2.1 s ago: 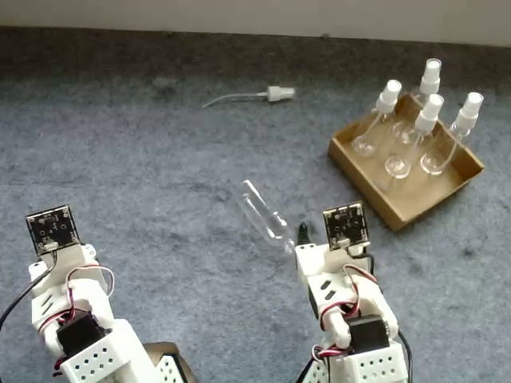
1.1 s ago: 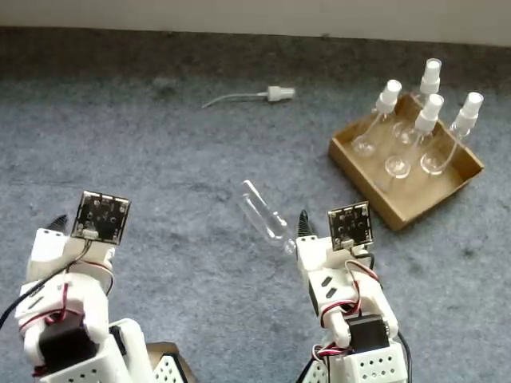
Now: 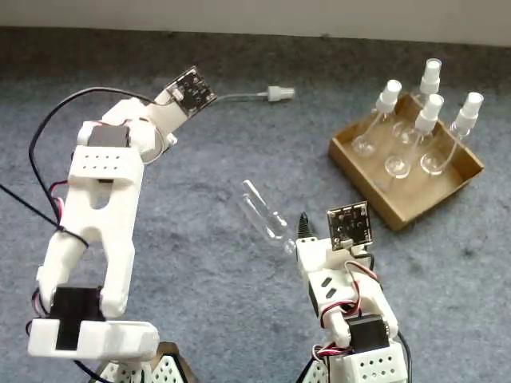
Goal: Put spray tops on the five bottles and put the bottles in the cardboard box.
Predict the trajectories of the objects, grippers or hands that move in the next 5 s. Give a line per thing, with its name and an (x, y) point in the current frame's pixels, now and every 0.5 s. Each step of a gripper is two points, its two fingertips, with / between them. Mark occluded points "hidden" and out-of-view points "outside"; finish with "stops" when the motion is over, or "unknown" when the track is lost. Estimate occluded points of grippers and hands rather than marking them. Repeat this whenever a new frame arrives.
white spray top with tube: (259, 96) (259, 96) (259, 96) (259, 94) (259, 94) (259, 97) (259, 101) (259, 101) (264, 135) (268, 163) (269, 169)
left gripper: (137, 126)/(145, 134) (182, 107)/(190, 117) (204, 93)/(214, 110) (218, 81)/(226, 107) (220, 86)/(225, 101) (215, 99)/(220, 108) (207, 103)/(213, 111) (209, 100)/(215, 110) (209, 104)/(217, 117) (207, 106)/(217, 122) (204, 107)/(212, 124)

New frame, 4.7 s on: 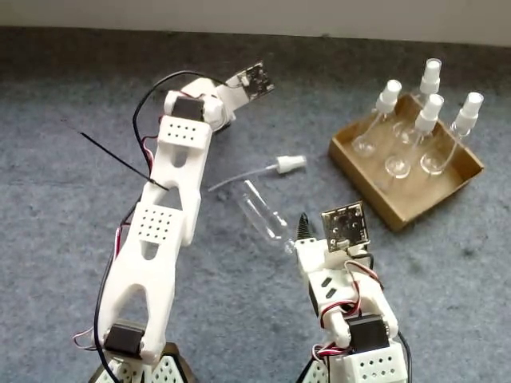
left gripper: (206, 107)/(216, 124) (202, 108)/(210, 124) (228, 115)/(235, 133) (250, 122)/(256, 141) (259, 129)/(263, 149) (266, 140)/(270, 163) (269, 149)/(274, 176) (273, 153)/(280, 188) (278, 155)/(285, 186) (283, 157)/(290, 177) (282, 160)/(285, 173)
right gripper: (303, 213)/(311, 218) (303, 213)/(311, 218) (303, 214)/(311, 218) (303, 215)/(311, 219) (312, 218)/(320, 222) (327, 224)/(335, 227) stops

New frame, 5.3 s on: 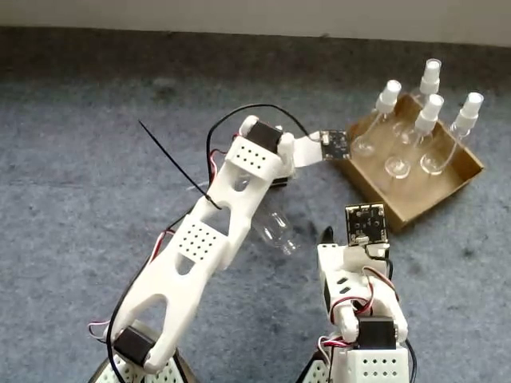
white spray top with tube: (249, 170) (217, 161) (195, 147) (150, 138) (123, 150) (117, 179) (153, 220) (183, 245) stops
left gripper: (270, 160)/(272, 173) (238, 150)/(242, 162) (214, 132)/(220, 144) (162, 114)/(171, 123) (130, 122)/(141, 128) (122, 150)/(134, 154) (150, 187)/(163, 188) (178, 215)/(191, 216) (179, 218)/(195, 220) (173, 218)/(201, 219) (151, 218)/(189, 214)
right gripper: (330, 226)/(337, 229) (330, 226)/(337, 229) (330, 226)/(337, 229) (330, 226)/(337, 229) (330, 226)/(337, 229) (330, 226)/(337, 229) (330, 226)/(337, 229) (330, 230)/(339, 232) (330, 245)/(352, 241) (322, 239)/(373, 221) (282, 237)/(327, 210)

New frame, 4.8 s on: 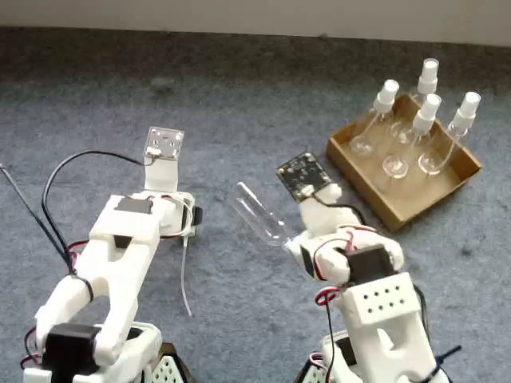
clear plastic bottle: (262, 216) hidden hidden hidden (263, 219) (263, 224) (264, 231) (270, 243) stops
left gripper: (166, 219)/(201, 219) (129, 218)/(172, 206) (123, 217)/(166, 202) (118, 216)/(160, 198) (114, 215)/(157, 195) stops
right gripper: (299, 242)/(347, 215) (257, 230)/(295, 203) (253, 224)/(291, 200) (249, 218)/(287, 198) (248, 215)/(285, 202) (252, 218)/(287, 216) (255, 223)/(290, 229) (256, 231)/(298, 238) (257, 230)/(305, 240) (256, 225)/(312, 234) (260, 214)/(316, 213)

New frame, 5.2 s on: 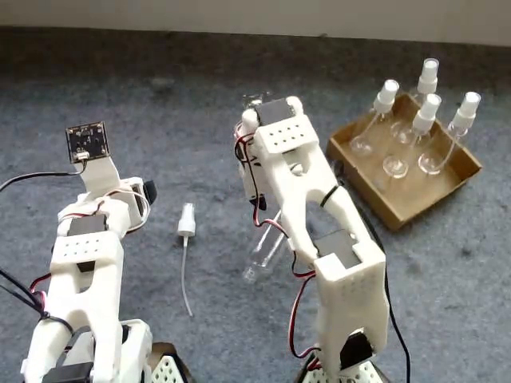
clear plastic bottle: (270, 243) (270, 243) (270, 243) (270, 243) (270, 243) hidden (267, 243) (261, 232) (246, 219) (246, 223) (249, 232)
right gripper: (263, 210)/(318, 201) (270, 208)/(319, 184) (275, 206)/(324, 179) (296, 273)/(342, 244) (286, 298)/(327, 264) (270, 291)/(310, 254) (271, 292)/(313, 249) (256, 272)/(300, 229) (242, 250)/(280, 219) (244, 248)/(271, 217) (249, 250)/(264, 216)

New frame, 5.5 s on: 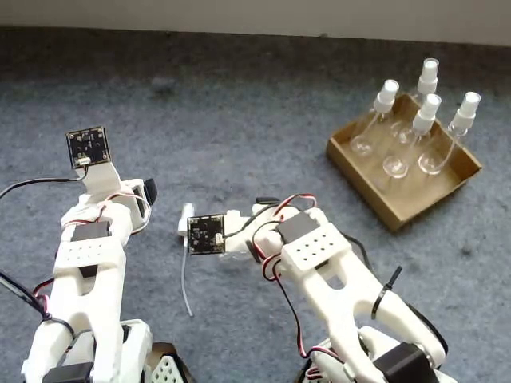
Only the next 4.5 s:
clear plastic bottle: (252, 240) (256, 238) (260, 236) (262, 235) hidden (290, 220) (299, 236) (296, 237) (293, 244) (294, 249)
right gripper: (254, 252)/(257, 215) (256, 251)/(265, 218) (259, 250)/(273, 220) (261, 244)/(281, 219) (262, 231)/(289, 215) (270, 233)/(301, 225) (282, 249)/(312, 244) (281, 247)/(311, 242) (279, 251)/(308, 244) (280, 257)/(308, 248)

